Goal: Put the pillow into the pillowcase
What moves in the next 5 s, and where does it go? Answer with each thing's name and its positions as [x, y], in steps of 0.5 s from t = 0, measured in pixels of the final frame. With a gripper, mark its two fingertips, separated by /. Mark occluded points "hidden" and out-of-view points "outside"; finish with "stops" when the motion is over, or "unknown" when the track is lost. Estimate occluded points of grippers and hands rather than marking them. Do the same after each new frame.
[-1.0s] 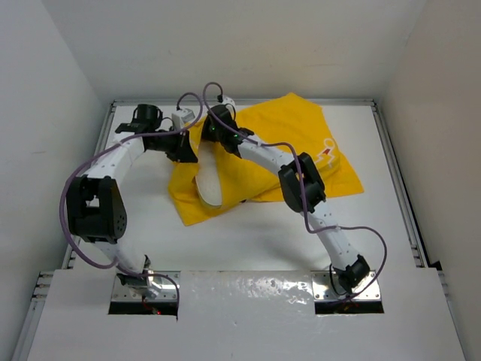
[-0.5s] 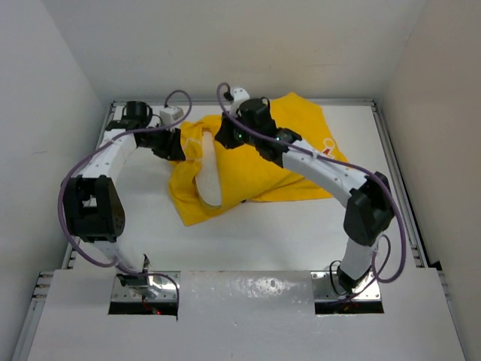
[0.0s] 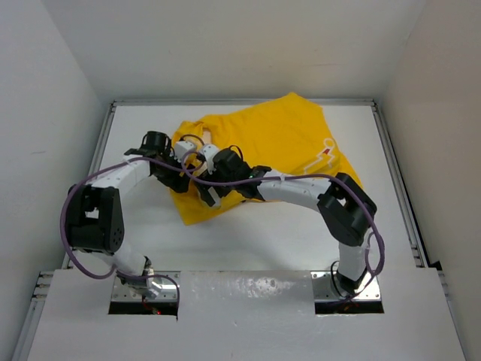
yellow Pikachu pillowcase: [262, 158] [260, 151] [255, 139] [250, 140] [247, 141] [247, 136] [220, 139] stops
white pillow: [262, 156] [259, 147] [255, 135] [250, 135] [247, 136] [247, 133] hidden hidden hidden hidden hidden
robot's left gripper: [174, 180]/[186, 189] [186, 185]/[186, 185] [190, 174]/[190, 174] [171, 144]/[175, 146] [161, 169]/[177, 174] [180, 162]/[180, 162] [142, 120]/[161, 125] [95, 156]/[118, 156] [122, 175]/[143, 177] [110, 153]/[131, 153] [135, 171]/[136, 171]
robot's right gripper: [204, 195]/[221, 179] [214, 175]/[214, 175] [209, 134]/[209, 134] [202, 159]/[202, 159] [192, 163]/[204, 160] [200, 162]/[200, 162] [197, 132]/[219, 128] [286, 179]/[309, 181] [291, 188]/[313, 189] [295, 167]/[319, 169] [298, 183]/[298, 183]

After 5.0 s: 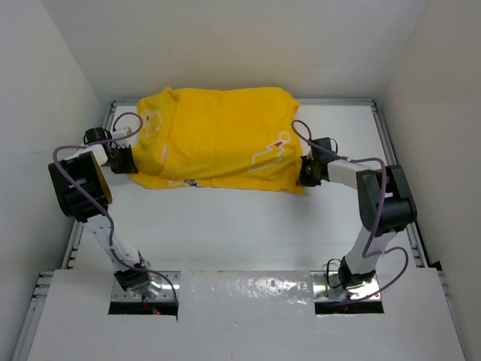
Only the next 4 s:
yellow Pikachu pillowcase: [216, 140] [202, 113] [217, 175] [232, 161] [231, 174] [226, 187] [221, 185] stops
robot's left gripper: [136, 171]/[136, 171] [96, 99]/[96, 99] [67, 77]/[67, 77] [79, 104]/[79, 104] [85, 112]/[85, 112] [127, 127]/[130, 126] [86, 128]/[106, 118] [85, 149]/[112, 148] [105, 198]/[131, 198]
robot's right gripper: [297, 184]/[297, 184] [312, 111]/[312, 111] [379, 101]/[379, 101] [399, 135]/[399, 135] [389, 125]/[389, 125] [316, 99]/[329, 101] [332, 119]/[353, 127] [330, 160]/[356, 168] [340, 176]/[361, 192]

